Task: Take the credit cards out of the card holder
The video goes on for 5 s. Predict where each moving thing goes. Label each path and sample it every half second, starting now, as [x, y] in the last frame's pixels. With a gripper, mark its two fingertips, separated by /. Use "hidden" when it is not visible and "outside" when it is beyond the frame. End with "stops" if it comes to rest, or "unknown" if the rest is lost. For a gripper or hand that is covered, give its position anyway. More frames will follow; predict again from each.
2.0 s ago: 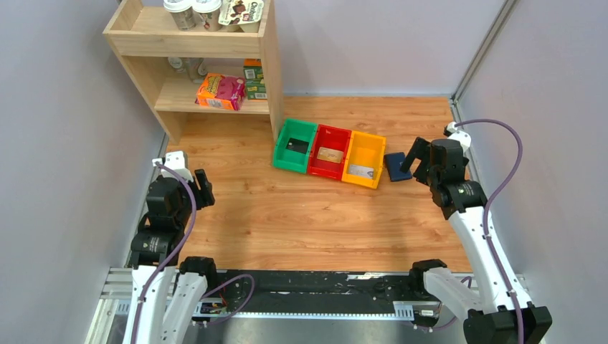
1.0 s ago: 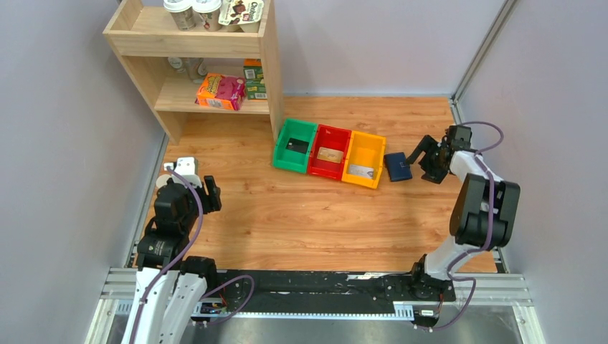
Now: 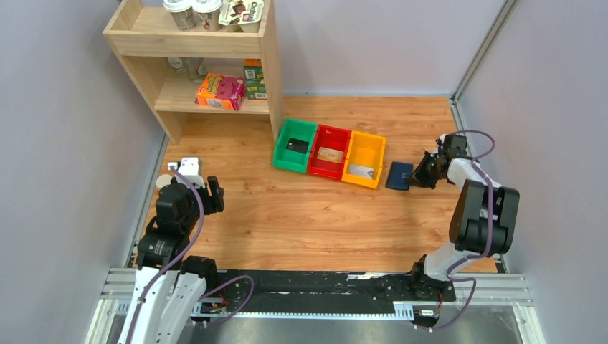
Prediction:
dark blue card holder: [399, 176] [367, 202] [344, 219] [338, 219] [334, 216] [325, 213] [323, 212] [318, 213] stops
robot's left gripper: [202, 189]/[223, 189] [207, 189]/[227, 190] [208, 190]/[229, 191] [220, 189]/[239, 190] [256, 200]/[273, 201] [273, 206]/[288, 207] [287, 201]/[301, 203] [303, 201]/[314, 204] [312, 208]/[317, 210] [313, 209]/[319, 212] [312, 208]/[312, 208]
robot's right gripper: [406, 181]/[406, 181] [387, 208]/[387, 208] [313, 230]/[331, 220] [327, 218]/[352, 211] [335, 224]/[349, 224] [326, 214]/[339, 216] [328, 212]/[338, 215] [328, 211]/[331, 212] stops

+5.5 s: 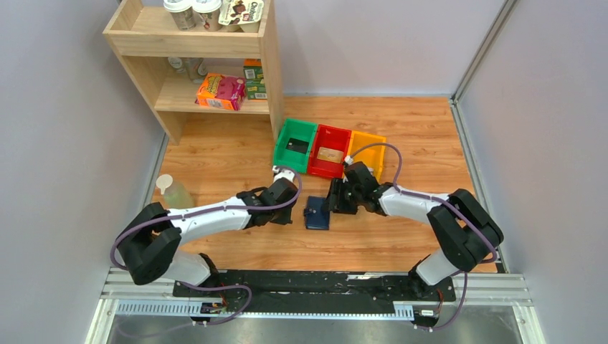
robot's left gripper: [288, 216]/[288, 216] [294, 206]/[307, 208] [299, 205]/[315, 208] [299, 207]/[313, 210] [303, 208]/[314, 210] [299, 212]/[299, 212] [293, 220]/[293, 220] [295, 220]/[295, 220] [295, 220]/[295, 220] [292, 220]/[292, 220] [287, 215]/[287, 215]
robot's right gripper: [322, 209]/[333, 211] [329, 208]/[352, 208] [335, 206]/[361, 207] [336, 208]/[362, 208] [336, 208]/[362, 208] [335, 210]/[361, 208] [310, 218]/[335, 208] [305, 224]/[330, 212] [314, 216]/[339, 204] [330, 211]/[355, 204] [332, 217]/[355, 213]

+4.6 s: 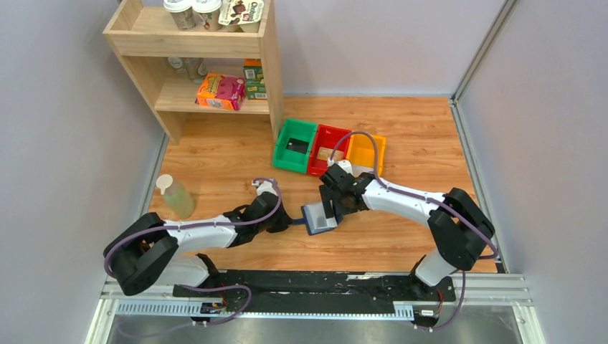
dark blue card holder: [321, 217] [324, 215] [317, 214] [315, 215] [314, 215] [317, 214] [316, 216] [313, 216] [310, 216] [307, 211] [303, 211]
robot's left gripper: [291, 221]/[291, 221] [287, 213]/[287, 213] [291, 209]/[291, 209] [292, 209]/[292, 209] [293, 209]/[293, 209] [290, 209]/[290, 209] [283, 217]/[283, 217] [279, 223]/[279, 223] [281, 223]/[281, 223] [283, 212]/[283, 212] [303, 204]/[303, 204]
robot's right gripper: [332, 213]/[356, 207] [332, 216]/[355, 212] [329, 203]/[354, 200] [309, 205]/[318, 202] [299, 217]/[317, 211] [313, 216]/[326, 213] [322, 216]/[336, 214] [322, 214]/[338, 213] [305, 204]/[323, 199] [307, 214]/[323, 209] [317, 206]/[337, 202]

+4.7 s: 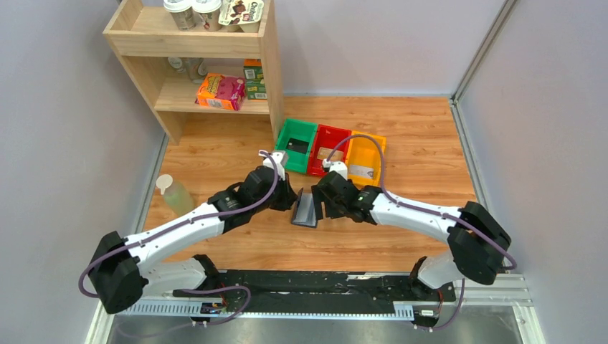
dark blue card holder: [305, 209] [301, 214] [296, 209] [291, 212] [292, 212] [291, 213] [288, 213] stops
robot's left gripper: [297, 197]/[297, 197] [294, 202]/[294, 202] [263, 212]/[263, 212] [258, 220]/[258, 220] [259, 219]/[259, 219] [255, 213]/[255, 213] [253, 201]/[257, 200] [263, 199]/[266, 198] [271, 205]/[273, 204] [269, 213]/[270, 213] [268, 212]/[269, 212]
robot's right gripper: [317, 211]/[338, 207] [315, 208]/[333, 204] [307, 217]/[319, 215] [298, 216]/[310, 214] [282, 217]/[292, 214] [272, 227]/[282, 224] [272, 229]/[281, 225] [269, 228]/[280, 224] [269, 227]/[280, 223] [280, 212]/[289, 210] [289, 209]/[296, 208]

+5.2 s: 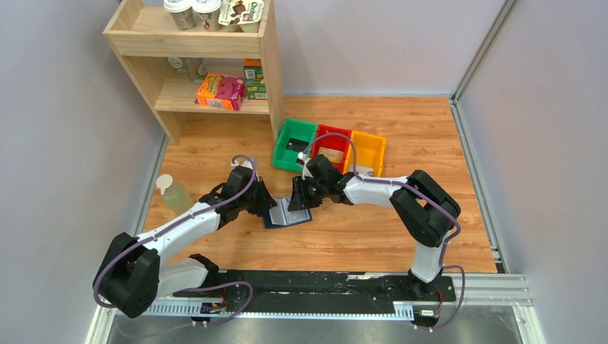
silver credit card: [296, 210] [296, 210] [296, 210] [295, 209] [295, 209] [293, 211] [293, 211] [291, 211] [290, 212] [289, 211] [284, 215]

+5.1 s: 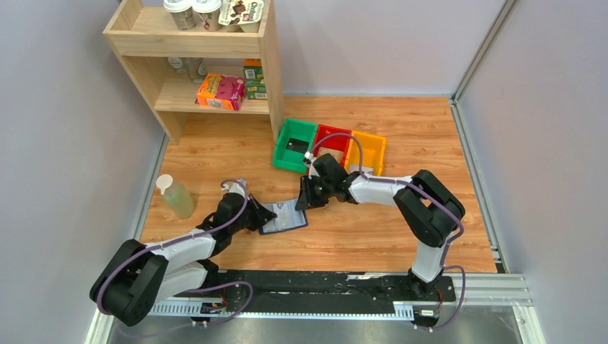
silver credit card: [283, 216] [283, 216] [281, 217] [278, 218] [278, 218] [273, 217] [262, 210] [268, 197] [293, 185] [300, 187] [311, 175]
robot's left gripper: [275, 215]/[275, 215] [276, 215]/[276, 215] [273, 216]/[273, 216] [271, 216]/[271, 216] [271, 216]/[273, 215] [269, 213]/[269, 213] [255, 213]/[255, 213] [262, 187]/[262, 187] [290, 180]/[290, 180] [296, 187]/[296, 187] [285, 176]/[289, 184]
robot's right gripper: [296, 208]/[300, 208] [286, 207]/[289, 207] [290, 210]/[290, 210] [290, 209]/[291, 209] [290, 209]/[291, 209] [291, 209]/[291, 209] [293, 206]/[297, 206] [295, 184]/[311, 175] [310, 189]/[320, 169] [307, 192]/[307, 189] [322, 177]/[322, 177]

